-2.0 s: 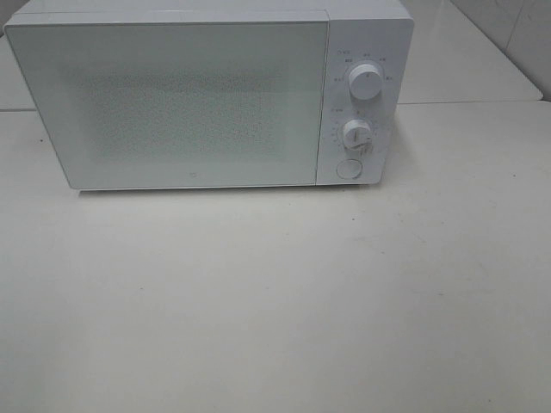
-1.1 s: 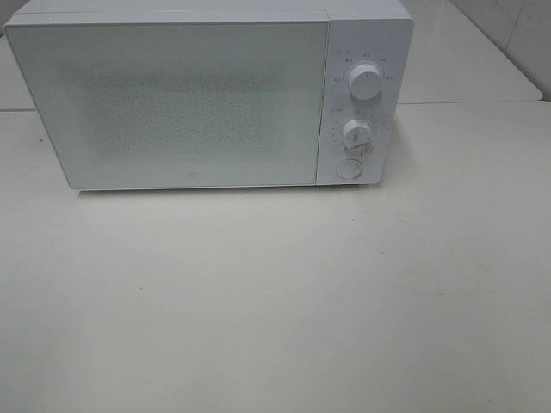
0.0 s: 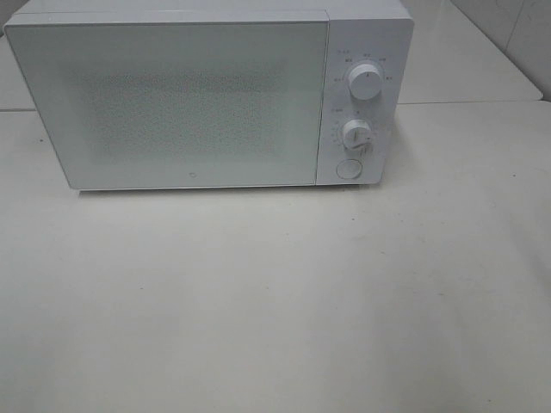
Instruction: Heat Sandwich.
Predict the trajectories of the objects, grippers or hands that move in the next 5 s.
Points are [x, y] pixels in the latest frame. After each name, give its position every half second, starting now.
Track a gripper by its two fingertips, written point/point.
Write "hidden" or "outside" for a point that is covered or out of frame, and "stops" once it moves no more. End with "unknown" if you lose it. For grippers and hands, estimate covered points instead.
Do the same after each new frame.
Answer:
black robot gripper: outside [524, 79]/[536, 62] [487, 132]/[495, 110] [438, 197]/[444, 163] [386, 229]/[395, 193] [389, 235]/[393, 193] [417, 230]/[408, 171] [414, 220]/[418, 174] [416, 206]/[416, 193] [394, 200]/[394, 194] [368, 184]/[368, 178]

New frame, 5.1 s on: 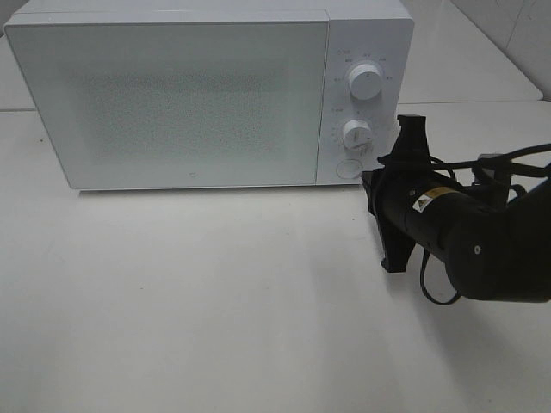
white microwave door: [176, 105] [176, 105] [176, 105] [176, 105] [176, 106] [176, 109] [137, 149] [98, 189] [83, 205] stops
black robot gripper: [362, 180]/[362, 174] [352, 171]/[352, 165] [348, 168]/[348, 163] [345, 167]/[345, 162] [343, 168]/[343, 162] [343, 167]/[343, 162] [343, 167]/[343, 162] [343, 167]/[343, 162] [341, 175]/[338, 156] [336, 188]/[329, 147] [332, 200]/[320, 138]

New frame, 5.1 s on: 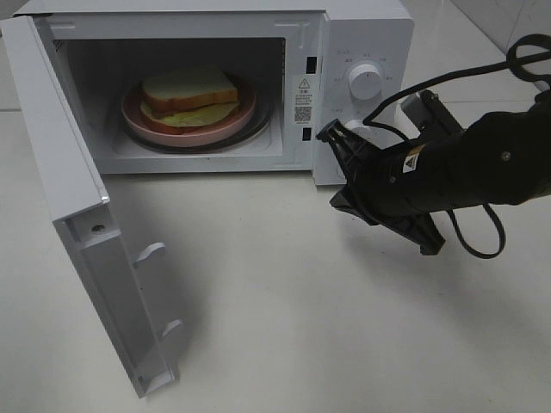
black robot gripper: [331, 203]/[318, 136] [321, 211]/[354, 230] [341, 233]/[373, 248] [360, 248]/[388, 248] [379, 264]/[403, 248] [387, 268]/[409, 241] [352, 226]/[372, 203] [299, 194]/[314, 171] [257, 173]/[271, 152] [230, 165]/[244, 142] [221, 163]/[234, 136]

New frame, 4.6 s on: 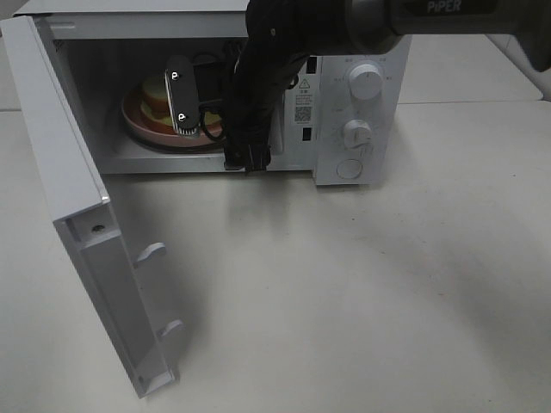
pink plate with sandwich: [189, 108] [189, 108] [189, 108] [204, 106] [212, 109] [209, 117] [202, 126] [200, 136] [202, 149] [232, 169] [278, 188]
black robot gripper: [226, 164]/[239, 140] [220, 162]/[233, 135] [217, 164]/[228, 133] [221, 150]/[226, 134] [225, 145]/[227, 138] [230, 152]/[230, 144] [235, 158]/[235, 150] [245, 166]/[244, 158] [256, 180]/[254, 172] [291, 206]/[288, 198] [331, 247]/[326, 236]

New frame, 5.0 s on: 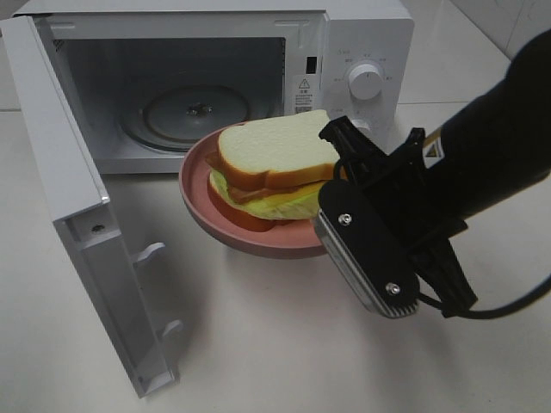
pink plate with sandwich: [278, 188] [327, 202] [375, 211] [434, 212] [517, 180] [549, 172] [549, 161] [549, 161] [548, 168] hidden [549, 186]
black robot gripper: [331, 247]/[326, 236] [382, 286]/[373, 268] [432, 305]/[422, 286] [491, 313]/[480, 293] [537, 280]/[532, 257] outside outside outside outside [536, 204]/[533, 193] [526, 205]/[526, 194]

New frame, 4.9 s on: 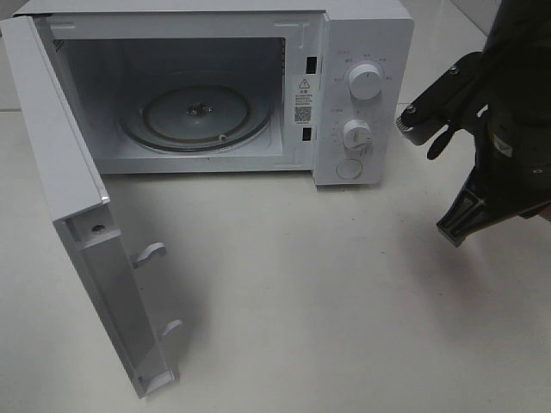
pink plate with sandwich: [549, 185] [549, 192] [549, 204] [549, 227] [549, 246] [549, 259] [548, 264] stops
black robot gripper: [527, 204]/[527, 193] [520, 213]/[522, 202] [514, 226]/[518, 215] [508, 250]/[514, 240] [502, 273]/[510, 263] [492, 292]/[503, 281] [483, 301]/[500, 287] [477, 305]/[507, 284] [470, 309]/[513, 281] [457, 299]/[510, 267] [472, 278]/[521, 246]

